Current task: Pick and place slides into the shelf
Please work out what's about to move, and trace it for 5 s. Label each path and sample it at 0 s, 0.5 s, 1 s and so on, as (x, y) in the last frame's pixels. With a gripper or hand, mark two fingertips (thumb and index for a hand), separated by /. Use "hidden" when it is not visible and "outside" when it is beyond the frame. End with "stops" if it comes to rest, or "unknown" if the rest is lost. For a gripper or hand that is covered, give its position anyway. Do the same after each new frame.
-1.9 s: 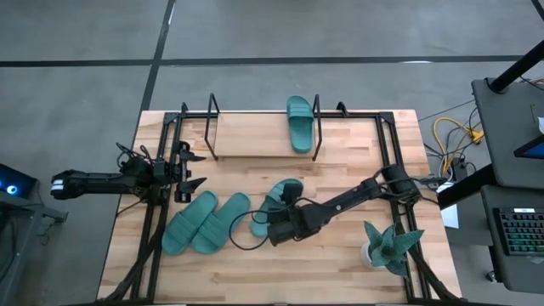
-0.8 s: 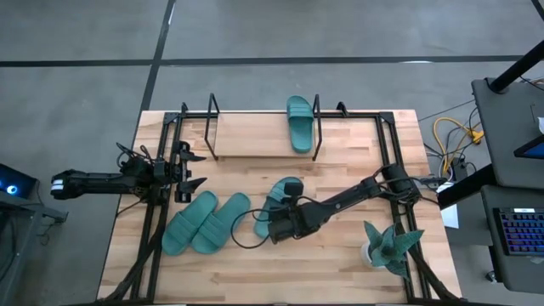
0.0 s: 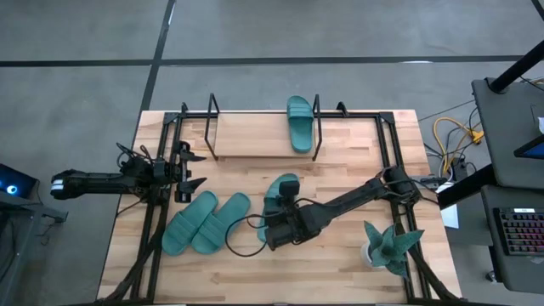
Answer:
teal slide sandal: (277, 207) (277, 198) (269, 195) (263, 180) (263, 147) (269, 120) (270, 115) (271, 117) (272, 119) (273, 122) (274, 125)
robot's right gripper: (276, 197)/(276, 197) (275, 186)/(275, 185) (270, 178)/(270, 178) (261, 164)/(261, 164) (261, 133)/(261, 133) (271, 102)/(271, 102) (270, 101)/(270, 101) (271, 106)/(271, 106) (272, 107)/(272, 107) (272, 110)/(272, 110) (274, 114)/(275, 113)

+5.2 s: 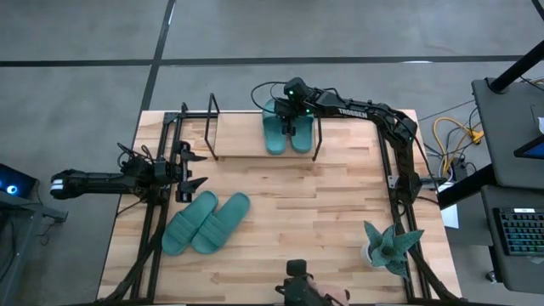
human hand: (317, 297)/(308, 280) (316, 299)/(309, 282) (311, 304)/(304, 292) (310, 304)/(304, 293) (310, 304)/(306, 290) (312, 303)/(309, 289) (312, 303)/(310, 289) (313, 304)/(311, 290) (316, 304)/(314, 292) (317, 304)/(314, 292) outside

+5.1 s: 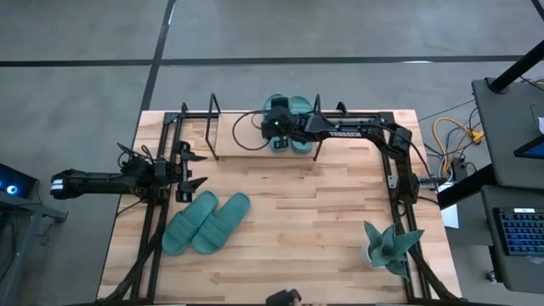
robot's right gripper: (270, 121)/(269, 115) (268, 121)/(268, 115) (270, 117)/(269, 111) (271, 114)/(271, 113) (274, 110)/(274, 110) (274, 111)/(274, 111) (273, 114)/(273, 111) (261, 129)/(262, 123) (239, 161)/(239, 155) (286, 204)/(286, 201) (325, 186)/(326, 183)

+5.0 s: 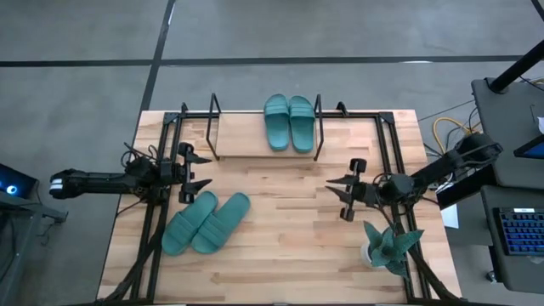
teal slide sandal: (221, 223) (221, 223) (221, 223) (221, 223) (221, 223) (220, 224) (219, 225) (218, 226) (217, 228) (218, 230) (231, 226)
robot's left gripper: (211, 162)/(212, 179) (219, 162)/(218, 178) (229, 194)/(223, 206) (227, 215)/(221, 225) (228, 219)/(224, 230) (224, 228)/(220, 237) (224, 229)/(220, 238) (223, 229)/(220, 238) (222, 232)/(221, 236) (219, 238)/(219, 238) (233, 234)/(233, 234)

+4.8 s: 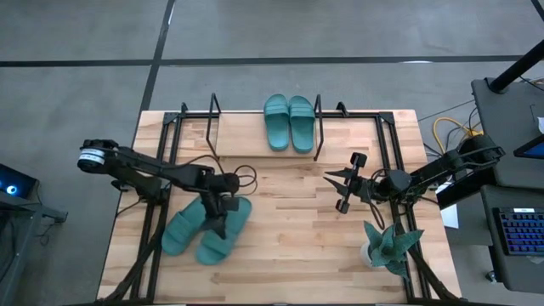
teal slide sandal: (224, 230) (240, 218) (246, 209) (247, 209) (247, 210) (246, 211) (246, 212) (246, 212) (246, 210) (248, 202) (249, 187)
robot's left gripper: (226, 237)/(226, 237) (241, 224)/(241, 225) (247, 214)/(247, 214) (245, 216)/(245, 216) (246, 215)/(246, 216) (245, 216)/(245, 216) (244, 218)/(244, 218) (244, 218)/(244, 218) (243, 216)/(240, 218) (237, 199)/(230, 208) (220, 167)/(218, 179)
robot's right gripper: (323, 176)/(324, 173) (321, 193)/(322, 188) (306, 201)/(306, 194) (299, 205)/(297, 197) (274, 196)/(270, 190) (268, 194)/(264, 188) (266, 193)/(263, 187) (265, 191)/(264, 189) (267, 192)/(266, 190) (271, 188)/(270, 186) (272, 175)/(272, 172)

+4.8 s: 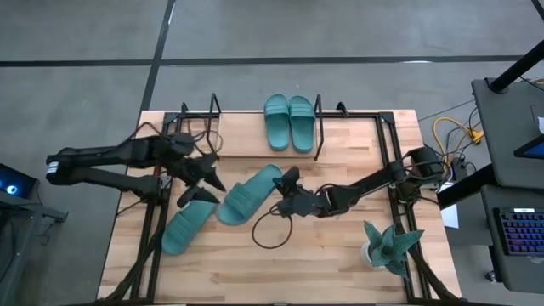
teal slide sandal: (249, 195) (250, 175) (255, 166) (263, 164) (271, 163) (274, 162) (274, 162) (273, 158) (268, 150) (259, 139) (249, 128)
robot's left gripper: (225, 189)/(218, 200) (216, 154)/(216, 167) (224, 159)/(223, 170) (238, 160)/(237, 169) (243, 153)/(242, 170) (253, 154)/(252, 170) (254, 159)/(254, 172) (260, 167)/(260, 169) (252, 156)/(253, 157) (245, 145)/(246, 146) (241, 142)/(242, 143)
robot's right gripper: (273, 181)/(273, 179) (272, 166)/(272, 163) (288, 156)/(288, 153) (300, 158)/(300, 155) (299, 160)/(300, 157) (299, 160)/(300, 157) (299, 160)/(300, 156) (299, 159)/(300, 156) (299, 161)/(301, 151) (305, 147)/(311, 139) (305, 172)/(306, 164)

